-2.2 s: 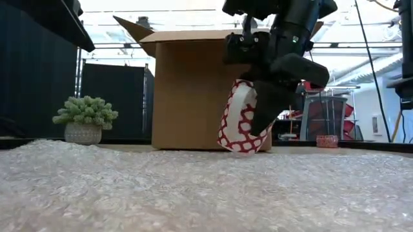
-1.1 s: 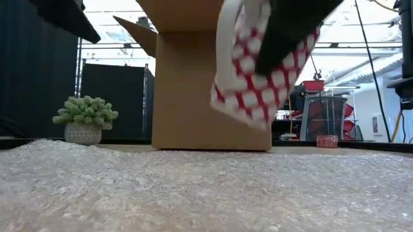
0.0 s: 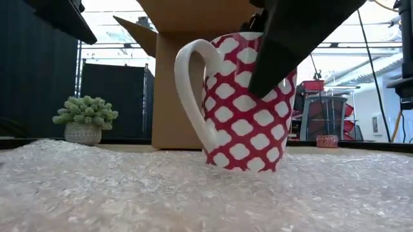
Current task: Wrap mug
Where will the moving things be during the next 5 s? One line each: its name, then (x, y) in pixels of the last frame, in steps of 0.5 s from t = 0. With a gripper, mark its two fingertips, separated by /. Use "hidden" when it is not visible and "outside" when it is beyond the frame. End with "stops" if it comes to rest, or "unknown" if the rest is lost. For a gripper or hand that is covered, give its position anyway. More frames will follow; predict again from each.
bubble wrap sheet: (206, 187) (206, 187) (206, 187) (206, 187) (206, 187) (206, 187) (207, 186) (209, 186) (238, 161) (254, 142) (251, 139)
left gripper: (91, 44)/(97, 40) (91, 44)/(97, 40) (82, 40)/(88, 35) (80, 41)/(86, 37) (86, 34)/(91, 29) (103, 14)/(109, 10) (117, 10)/(123, 5) (127, 19)/(132, 12) (144, 30)/(149, 23) (175, 31)/(179, 16) (197, 16)/(200, 2)
right gripper: (256, 95)/(257, 86) (265, 90)/(253, 81) (275, 87)/(250, 75) (315, 36)/(290, 24) outside outside outside outside outside outside outside

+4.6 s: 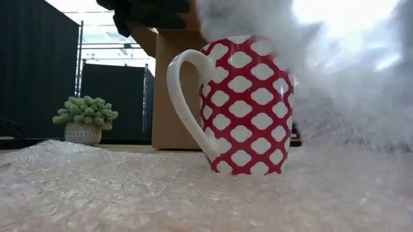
red and white patterned mug: (239, 104) (239, 104) (239, 104) (239, 104) (239, 104) (239, 104) (238, 105) (236, 105) (232, 105) stops
bubble wrap sheet: (254, 140) (250, 139) (244, 131) (217, 121) (214, 119) (211, 117) (229, 125) (244, 132) (246, 134) (248, 135) (249, 136)
left gripper: (185, 27)/(188, 10) (200, 13)/(203, 0) (213, 29)/(216, 13) (223, 35)/(226, 16) (231, 35)/(235, 16) (239, 35)/(244, 16) (244, 32)/(248, 14) (245, 31)/(248, 14) (236, 50)/(245, 26) (229, 64)/(242, 35) (229, 64)/(240, 35)

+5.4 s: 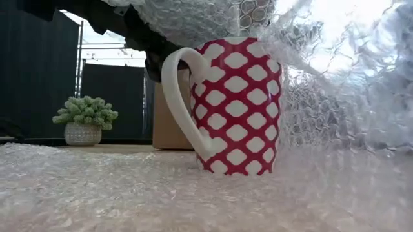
red and white patterned mug: (229, 106) (229, 106) (229, 106) (231, 106) (232, 105) (234, 105) (238, 106) (243, 107) stops
bubble wrap sheet: (250, 136) (250, 136) (250, 136) (251, 136) (250, 138) (251, 139) (253, 141) (255, 143) (254, 152) (254, 156) (255, 152)
left gripper: (229, 64)/(240, 35) (229, 64)/(240, 35) (229, 64)/(240, 35) (229, 64)/(240, 35) (229, 64)/(240, 35) (230, 64)/(241, 35) (230, 63)/(241, 35) (229, 62)/(240, 35) (230, 61)/(241, 34) (211, 31)/(215, 23) (216, 39)/(222, 26)
right gripper: outside outside outside outside outside outside outside (303, 19)/(260, 34) (282, 78)/(263, 69) (272, 101)/(263, 86) (268, 79)/(260, 66)

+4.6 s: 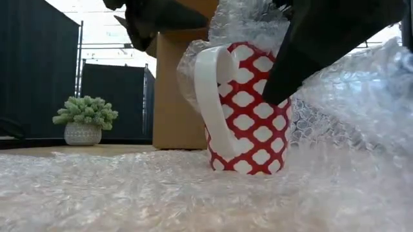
bubble wrap sheet: (254, 157) (256, 151) (257, 147) (257, 148) (256, 153) (255, 157) (258, 151) (260, 148) stops
left gripper: (206, 23)/(208, 21) (218, 43)/(226, 27) (228, 58)/(239, 32) (228, 58)/(240, 32) (228, 57)/(243, 32) (229, 56)/(245, 32) stops
right gripper: (270, 102)/(262, 87) (268, 73)/(260, 61) (266, 49)/(258, 40) outside outside (242, 118)/(248, 97) (264, 75)/(248, 54) (276, 21)/(253, 23) (268, 11)/(251, 22) (267, 17)/(253, 25) (277, 15)/(262, 24)

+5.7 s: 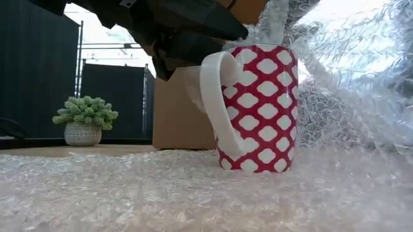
red and white patterned mug: (253, 108) (256, 107) (259, 107) (261, 107) (263, 108) (266, 108) (271, 108) stops
bubble wrap sheet: (260, 148) (258, 152) (256, 156) (254, 159) (255, 159) (256, 157) (260, 148) (260, 148) (260, 148) (261, 150) (260, 152)
left gripper: (231, 53)/(248, 34) (219, 49)/(230, 26) (207, 45)/(212, 18) (195, 41)/(194, 10) (212, 50)/(215, 33) (226, 57)/(234, 51) (229, 55)/(237, 49) (228, 44)/(236, 37) (233, 17)/(240, 7) (248, 48)/(256, 36) (249, 48)/(256, 36)
right gripper: (290, 13)/(274, 23) (287, 47)/(271, 46) (283, 81)/(269, 70) (279, 115)/(266, 93) (278, 117)/(266, 95) (280, 102)/(267, 82) (288, 21)/(271, 14) (271, 40)/(267, 29) (267, 39)/(263, 29) (267, 39)/(258, 27) outside

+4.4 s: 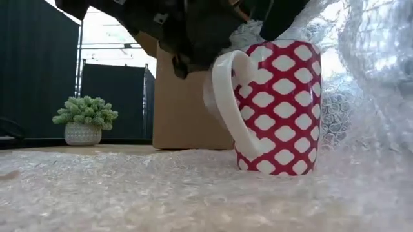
red and white patterned mug: (273, 107) (272, 106) (273, 106) (274, 106) (275, 106) (276, 106) (279, 104) (283, 104) (287, 105) stops
bubble wrap sheet: (261, 149) (260, 152) (259, 153) (256, 159) (254, 162) (255, 161) (255, 161) (256, 159) (257, 159) (258, 157) (259, 153)
left gripper: (248, 48)/(256, 36) (249, 48)/(256, 36) (250, 49)/(258, 37) (254, 50)/(263, 39) (257, 50)/(266, 40) (257, 50)/(266, 40) (258, 46)/(267, 36) stops
right gripper: (267, 39)/(258, 27) outside (303, 50)/(278, 38) (300, 89)/(282, 71) (298, 112)/(284, 91) (296, 110)/(284, 90) (323, 102)/(290, 84) (306, 104)/(287, 84) (317, 90)/(285, 72) (311, 56)/(284, 43) outside

